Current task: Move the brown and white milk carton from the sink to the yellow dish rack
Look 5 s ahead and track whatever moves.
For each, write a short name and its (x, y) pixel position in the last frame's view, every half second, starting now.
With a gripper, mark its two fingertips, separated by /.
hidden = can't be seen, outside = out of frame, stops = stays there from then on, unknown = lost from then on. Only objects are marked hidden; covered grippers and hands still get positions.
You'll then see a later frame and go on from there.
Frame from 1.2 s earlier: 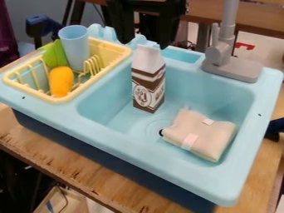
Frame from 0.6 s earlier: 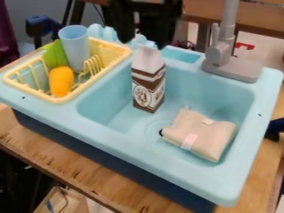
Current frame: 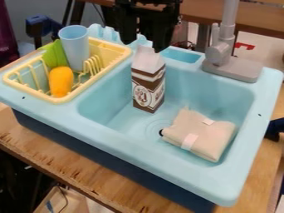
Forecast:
brown and white milk carton: (148, 80) (148, 80) (149, 77) (148, 63) (131, 24) (111, 13) (107, 19) (107, 27) (105, 26) (98, 27) (97, 39)
black robot gripper: (127, 44)/(158, 53) (126, 49)/(156, 56) (127, 54)/(156, 61) (129, 43)/(157, 48) (110, 2)/(140, 5) (91, 0)/(120, 0) (87, 1)/(115, 4) (87, 3)/(113, 10) (84, 3)/(110, 10) (77, 4)/(104, 11) (78, 17)/(103, 24)

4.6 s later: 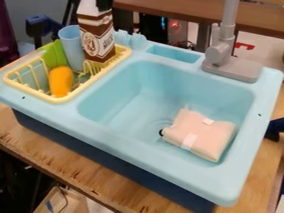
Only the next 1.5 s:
brown and white milk carton: (96, 28) (97, 41) (98, 44) (98, 44)
black robot gripper: (75, 5)/(102, 12) (78, 20)/(104, 27) (77, 26)/(107, 35) (77, 8)/(110, 17)

